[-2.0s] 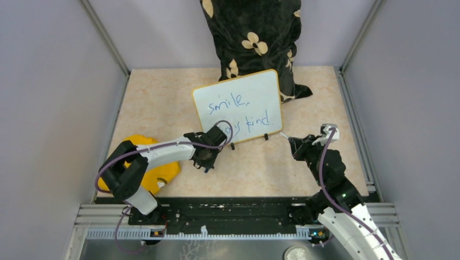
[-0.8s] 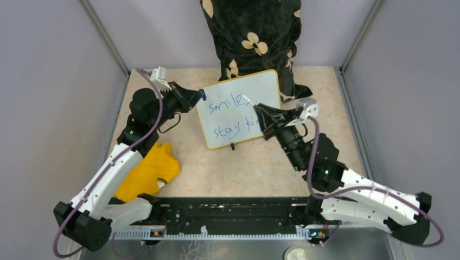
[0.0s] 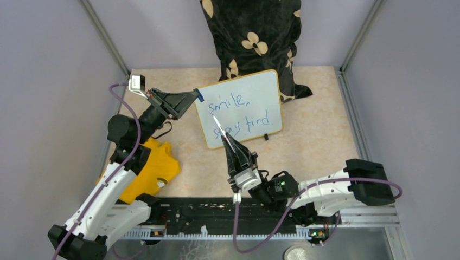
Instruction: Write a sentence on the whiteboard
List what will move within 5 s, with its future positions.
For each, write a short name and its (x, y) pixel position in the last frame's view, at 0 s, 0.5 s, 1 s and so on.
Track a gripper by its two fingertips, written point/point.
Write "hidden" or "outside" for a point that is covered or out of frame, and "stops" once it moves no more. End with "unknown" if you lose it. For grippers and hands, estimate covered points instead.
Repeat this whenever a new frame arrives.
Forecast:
white marker pen: (224, 133) (221, 130) (219, 127) (218, 124) stops
robot's right gripper: (224, 134)/(226, 133) (217, 133)/(219, 132) (218, 128)/(220, 126) (219, 125)/(221, 124) stops

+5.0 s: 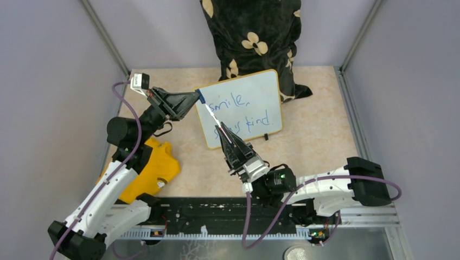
white marker pen: (216, 121) (216, 121) (216, 121) (216, 121) (216, 121) (214, 121) (218, 120) (219, 120) (222, 121) (225, 121) (227, 120)
blue marker cap: (200, 96) (200, 96) (201, 97) (201, 97) (201, 98) (197, 100) (204, 100) (207, 101) (210, 101) (214, 100) (216, 99)
robot's left gripper: (199, 92)/(199, 92) (199, 93)/(199, 93) (200, 94)/(200, 94) (200, 95)/(200, 95) (201, 96)/(201, 96) (195, 98)/(195, 98) (203, 96)/(203, 96) (206, 98)/(206, 98) (210, 100)/(210, 100) (214, 99)/(214, 99) (218, 99)/(218, 99)

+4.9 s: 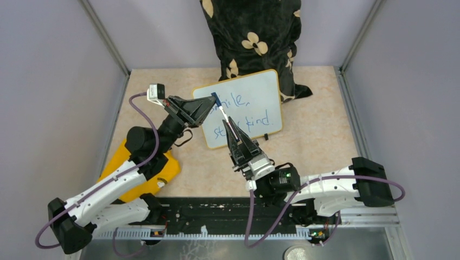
white marker pen: (227, 120) (227, 119) (231, 116) (233, 116) (232, 117) (230, 119) (231, 119) (232, 125) (233, 147) (236, 164) (240, 171)
blue marker cap: (216, 99) (216, 100) (219, 96) (219, 96) (218, 97) (218, 103) (221, 103) (220, 111) (221, 140) (224, 161) (228, 166)
robot's left gripper: (218, 99)/(218, 99) (221, 109)/(219, 109) (217, 111)/(213, 115) (216, 93)/(218, 100) (221, 94)/(224, 98) (220, 97)/(220, 97) (224, 97)/(224, 97) (192, 108)/(197, 111) (175, 118)/(191, 119) (180, 127)/(199, 129) (180, 132)/(201, 134)
robot's right gripper: (225, 118)/(228, 117) (225, 117)/(228, 116) (234, 114)/(236, 112) (236, 115)/(238, 113) (233, 117)/(235, 115) (230, 120)/(232, 118) (232, 119)/(234, 117) (238, 124)/(240, 122) (233, 145)/(234, 144) (238, 169)/(239, 168) (241, 169)/(244, 168)

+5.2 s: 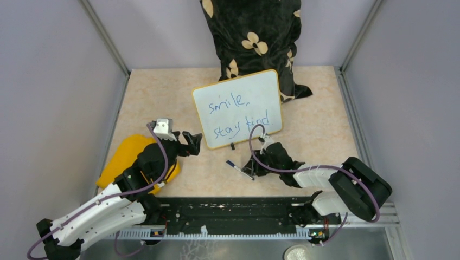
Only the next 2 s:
robot's left gripper: (180, 132)/(201, 134) (179, 133)/(200, 135) (178, 136)/(198, 133) (185, 132)/(205, 125) (180, 121)/(202, 116)
robot's right gripper: (243, 169)/(247, 169) (249, 162)/(259, 162) (265, 155)/(280, 158) (287, 111)/(310, 120) (289, 97)/(313, 108)

